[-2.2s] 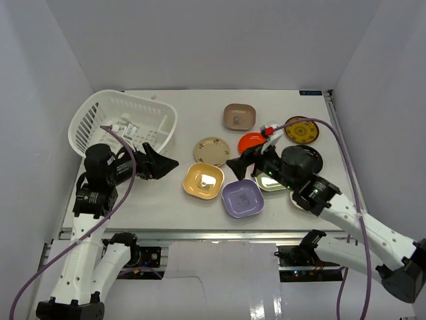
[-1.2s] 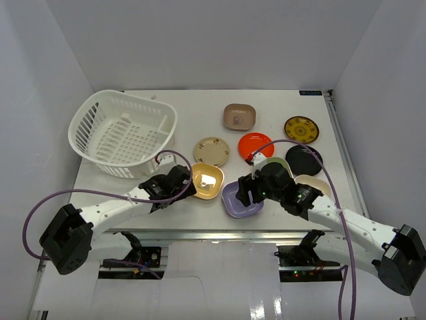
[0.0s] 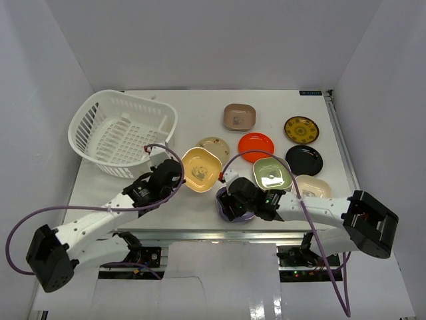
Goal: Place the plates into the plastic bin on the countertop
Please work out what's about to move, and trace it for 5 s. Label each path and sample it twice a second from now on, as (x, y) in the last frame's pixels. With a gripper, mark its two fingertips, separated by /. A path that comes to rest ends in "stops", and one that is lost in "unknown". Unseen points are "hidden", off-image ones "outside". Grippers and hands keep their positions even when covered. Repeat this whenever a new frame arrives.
white plastic bin: (122, 134) (122, 134) (122, 134) (122, 134) (122, 135) (122, 134) (123, 139) (123, 144) stops
yellow square plate: (201, 169) (172, 125) (141, 131) (133, 147) (131, 149) (131, 150) (131, 150) hidden hidden hidden hidden
purple square plate: (236, 203) (237, 203) (239, 201) (221, 182) (162, 129) (121, 116) (126, 153) hidden hidden (130, 164) (130, 163)
robot's left gripper: (179, 171)/(179, 171) (142, 125)/(142, 125) (110, 132)/(110, 132) (109, 136)/(125, 121) (123, 112)/(142, 106) (90, 108)/(114, 100) (69, 106)/(92, 103) (145, 107)/(160, 103) (207, 163)/(222, 159) (192, 170)/(209, 163) (194, 163)/(203, 159)
robot's right gripper: (223, 211)/(234, 203) (219, 210)/(233, 199) (215, 213)/(228, 201) (216, 198)/(216, 198) (149, 137)/(149, 137) (109, 120)/(109, 120) (118, 165)/(126, 149) (183, 136)/(192, 127) (262, 169)/(270, 169) (255, 177)/(266, 176) (254, 185)/(259, 184)

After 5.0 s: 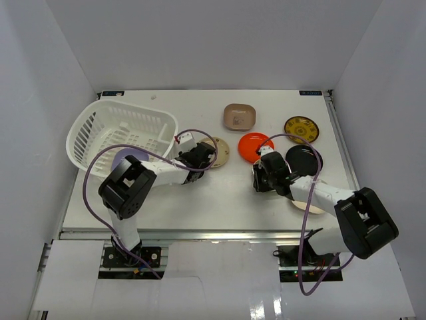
beige round floral plate: (212, 152) (217, 148) (195, 128) (146, 118) (133, 149) (133, 156) (133, 160) hidden hidden (130, 161) hidden
green square plate: (272, 174) (263, 166) (258, 159) (243, 151) (212, 130) (168, 120) (135, 131) (125, 160) stops
brown square plate: (240, 117) (240, 117) (240, 117) (240, 117) (240, 117) (240, 117) (240, 117) (240, 117) (240, 117) (240, 117) (240, 108)
robot's left gripper: (194, 163)/(203, 159) (201, 153)/(201, 153) (193, 126)/(193, 126) (119, 126)/(119, 126) (115, 155)/(116, 154) (105, 147)/(120, 131) (91, 96)/(112, 86) (108, 94)/(129, 86) (201, 105)/(217, 99) (218, 129)/(234, 125) (221, 127)/(231, 124)
robot's right gripper: (254, 185)/(257, 184) (247, 175)/(247, 175) (248, 168)/(248, 168) (232, 168)/(232, 168) (201, 143)/(201, 143) (155, 124)/(155, 124) (127, 146)/(128, 146) (131, 164)/(138, 152) (275, 128)/(279, 128) (294, 146)/(304, 149) (285, 147)/(295, 149)

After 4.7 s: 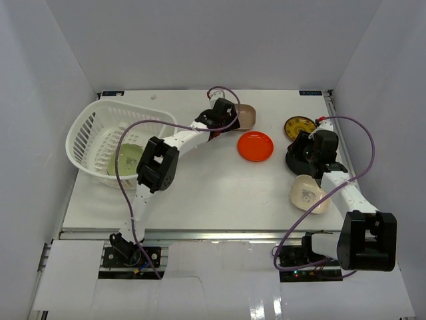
brown square plate: (240, 117) (240, 100) (241, 83) (221, 74) (148, 112) (131, 141) (121, 156) (114, 160) (112, 161) stops
cream square plate: (311, 194) (311, 194) (311, 194) (311, 194) (311, 194) (311, 193) (298, 178) (211, 143) (125, 138) (120, 160) (120, 163)
robot's left gripper: (221, 127)/(236, 123) (223, 124)/(225, 124) (221, 113)/(221, 113) (195, 74)/(195, 74) (126, 121)/(126, 121) (106, 157)/(106, 157) (103, 155)/(119, 139) (109, 103)/(127, 93) (100, 70)/(123, 75) (116, 85)/(133, 82) (185, 94)/(197, 89)
robot's right gripper: (289, 147)/(299, 150) (282, 147)/(291, 149) (270, 151)/(287, 153) (283, 181)/(297, 187) (286, 191)/(296, 195) (290, 189)/(292, 190) (289, 174)/(289, 174) (190, 150)/(190, 150) (117, 151)/(117, 151) (113, 167)/(121, 151) (257, 117)/(262, 118)

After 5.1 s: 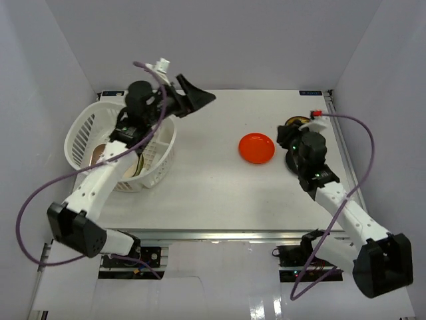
orange round plate: (256, 148) (257, 148) (257, 148) (249, 141) (198, 102) (140, 111) (124, 157) (122, 164) stops
black round plate: (304, 161) (304, 161) (303, 162) (299, 156) (273, 128) (215, 114) (143, 121) (128, 138) (125, 151) (122, 161) (122, 161)
yellow patterned round plate: (302, 130) (302, 130) (302, 130) (302, 130) (302, 130) (302, 130) (302, 130) (302, 130) (302, 130) (301, 129) (283, 115)
robot's left gripper: (202, 102)/(215, 97) (228, 153)/(244, 148) (238, 149)/(248, 145) (240, 150)/(240, 150) (226, 126)/(226, 126) (116, 126)/(116, 126) (98, 163)/(112, 145) (85, 131)/(102, 113) (145, 129)/(160, 125) (186, 156)/(194, 164) (186, 157)/(195, 165)
robot's right gripper: (279, 126)/(284, 128) (319, 173)/(324, 183) (311, 172)/(311, 175) (312, 173)/(312, 173) (312, 139)/(312, 139) (232, 121)/(232, 121) (159, 122)/(159, 122) (137, 144)/(146, 142) (249, 111)/(258, 115) (304, 144)/(310, 154) (302, 137)/(302, 137)

